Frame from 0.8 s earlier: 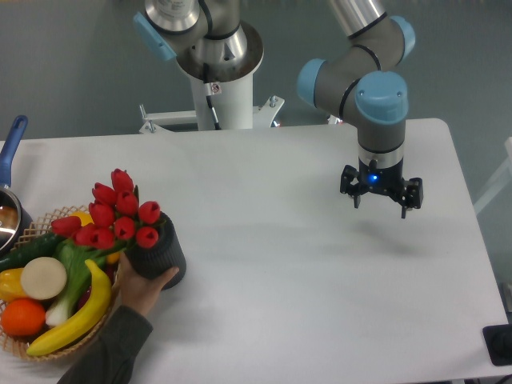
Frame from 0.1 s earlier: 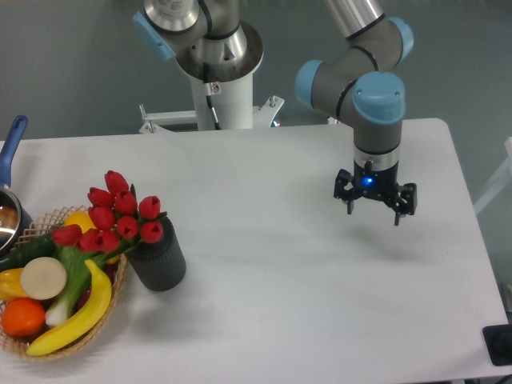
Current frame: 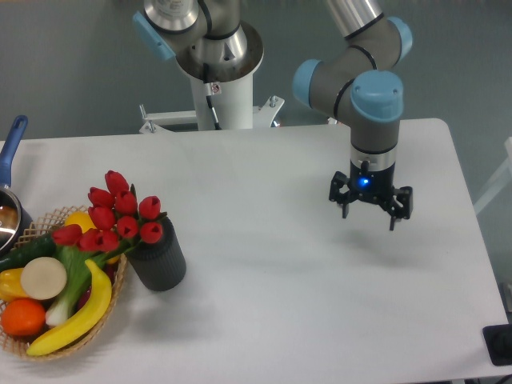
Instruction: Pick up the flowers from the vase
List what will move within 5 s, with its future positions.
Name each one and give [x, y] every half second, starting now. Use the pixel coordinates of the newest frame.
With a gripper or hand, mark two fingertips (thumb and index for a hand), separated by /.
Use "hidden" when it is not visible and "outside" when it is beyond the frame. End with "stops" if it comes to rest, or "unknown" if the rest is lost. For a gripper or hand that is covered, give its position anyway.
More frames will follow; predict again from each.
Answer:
red tulip bouquet: [118, 222] [118, 222] [118, 222] [118, 222] [113, 223] [107, 225] [108, 223] [112, 213] [111, 200] [111, 187] [118, 168]
dark ribbed cylindrical vase: [156, 253] [156, 253] [156, 253] [156, 253] [155, 252] [151, 250] [150, 247] [151, 243] [152, 241] stops
gripper: [386, 219]/[344, 209] [325, 243]/[279, 225] [236, 256]/[197, 229] [181, 219]/[148, 186] [180, 252]/[148, 216] [162, 253]/[131, 216] [160, 249]/[130, 213] [142, 229]/[124, 205] [129, 209]/[129, 209] [133, 200]/[133, 200] [141, 184]/[141, 184]

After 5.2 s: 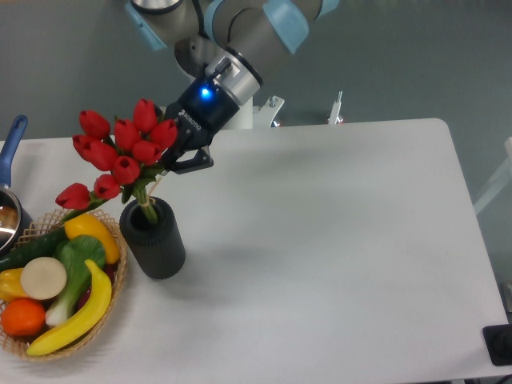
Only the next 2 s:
red tulip bouquet: [122, 158] [168, 149] [214, 140] [335, 190] [407, 210]
human hand: outside outside outside [148, 349]/[170, 326] [134, 262]/[194, 229]
gripper: [142, 174]/[142, 174] [155, 157]/[155, 157] [208, 150]/[208, 150] [338, 190]/[338, 190] [412, 189]/[412, 189]

